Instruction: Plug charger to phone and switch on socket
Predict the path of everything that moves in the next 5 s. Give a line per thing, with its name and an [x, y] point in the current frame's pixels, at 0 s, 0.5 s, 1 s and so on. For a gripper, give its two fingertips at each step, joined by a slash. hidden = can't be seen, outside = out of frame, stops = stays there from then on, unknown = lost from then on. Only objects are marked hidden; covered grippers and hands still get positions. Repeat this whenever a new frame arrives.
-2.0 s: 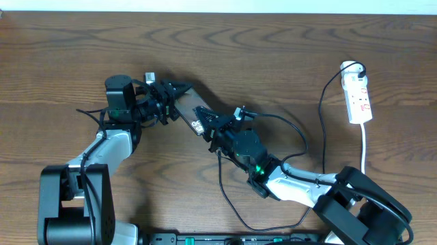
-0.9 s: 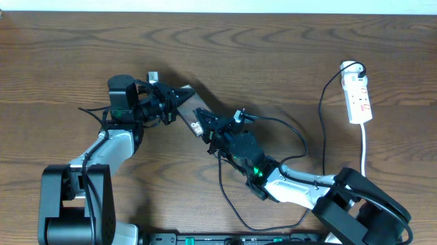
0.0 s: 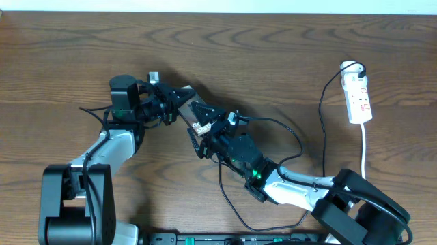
Galaxy smartphone: [194, 111] [151, 109] [130, 118] stops
robot's left gripper: [193, 93]/[193, 93] [144, 89]/[144, 88] [125, 96]/[124, 95] stops
robot's right gripper: [192, 105]/[189, 128] [191, 104]/[194, 123] [201, 105]/[214, 123] [215, 140]/[244, 151] [210, 159]/[242, 163] [216, 167]/[243, 170] [219, 165]/[241, 168] [228, 164]/[248, 167] [230, 161]/[250, 168] [225, 149]/[245, 158] [231, 151]/[243, 156]

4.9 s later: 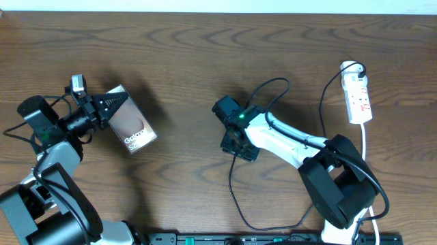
Galaxy smartphone: [130, 119] [130, 119] [130, 119] [130, 119] [130, 119] [130, 119] [130, 119] [128, 116] [125, 110] [121, 103] [119, 97]
black charger cable: [322, 187] [322, 187] [322, 187] [322, 187] [322, 186] [300, 181] [294, 184] [289, 184] [286, 182] [283, 180] [282, 181]
robot's left gripper: [125, 96]/[125, 96] [125, 96]/[125, 96] [125, 96]/[125, 96] [125, 96]/[125, 96] [125, 96]/[125, 96] [125, 96]/[125, 96] [125, 96]/[125, 96] [125, 95]/[124, 95] [119, 88]/[119, 88] [113, 79]/[113, 79] [111, 71]/[111, 71]
robot's right gripper: [232, 150]/[243, 155] [232, 154]/[241, 158] [236, 155]/[238, 156] [238, 155]/[238, 155] [228, 143]/[228, 143] [189, 129]/[189, 129] [177, 144]/[177, 144] [173, 143]/[173, 143] [169, 137]/[169, 137] [166, 132]/[166, 132] [163, 136]/[163, 136]

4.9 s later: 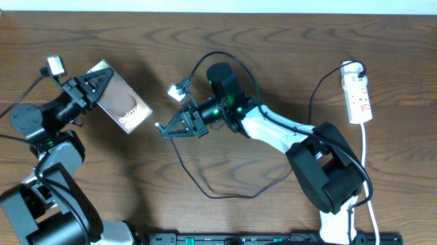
black charger cable: [282, 180] [281, 187] [279, 185] [278, 182] [278, 182] [277, 182] [277, 181] [275, 180] stops
robot's right gripper: [164, 135]/[164, 135] [166, 142]/[166, 142] [164, 140]/[164, 140] [161, 137]/[161, 137] [160, 138]/[160, 138] [160, 137]/[160, 137] [159, 136]/[159, 136] [155, 136]/[155, 136] [152, 141]/[152, 141] stops

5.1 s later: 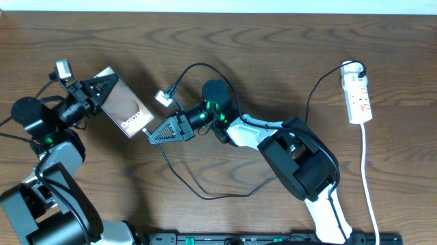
Galaxy smartphone: [123, 102] [123, 103] [123, 103] [125, 103] [126, 103] [128, 104] [129, 103] [132, 106] [131, 109] [121, 111] [119, 111]
robot's left gripper: [116, 78]/[115, 78] [116, 79]/[116, 79] [117, 79]/[117, 79] [118, 79]/[118, 79] [121, 79]/[121, 78] [124, 80]/[124, 80] [126, 79]/[126, 79] [131, 82]/[131, 82] [130, 85]/[130, 85] [114, 87]/[114, 87] [114, 87]/[114, 87]
robot's right gripper: [151, 140]/[151, 140] [151, 140]/[151, 140] [151, 141]/[151, 141] [151, 140]/[151, 140] [152, 141]/[152, 141] [152, 142]/[152, 142] [154, 139]/[154, 139] [155, 128]/[156, 127] [154, 126]/[156, 122] [173, 99]/[179, 105] [207, 81]/[220, 95]

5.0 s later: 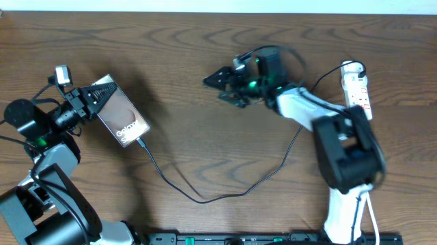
Galaxy smartphone: [119, 111] [121, 112] [132, 135] [130, 147] [129, 157] [129, 157] [130, 157] [132, 155] [135, 152] [138, 149] [139, 148]
black charger cable: [272, 174] [272, 175] [283, 185] [283, 186] [284, 187] stops
robot's left gripper: [114, 87]/[114, 87] [115, 89]/[115, 89] [123, 119]/[123, 118] [117, 137]/[117, 136] [116, 145]/[117, 144] [117, 148]/[118, 147] [115, 147]/[116, 143] [113, 147]/[117, 140] [112, 148]/[117, 138] [110, 148]/[118, 133] [105, 132]/[122, 114]
robot's right gripper: [207, 81]/[220, 95] [246, 79]/[274, 85] [271, 95]/[306, 101] [272, 95]/[307, 101] stops

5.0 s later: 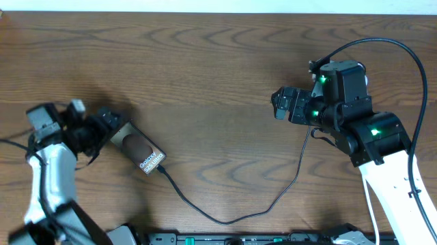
robot's left gripper: [105, 132]/[122, 114] [139, 102]/[172, 101] [147, 102]/[182, 107] stops
robot's right gripper: [274, 97]/[309, 103] [278, 103]/[313, 109] [287, 100]/[323, 107] [362, 72]/[393, 87] [349, 86]/[372, 99] [350, 83]/[374, 93] [344, 81]/[368, 90] [341, 80]/[364, 90] [339, 76]/[362, 86] stops

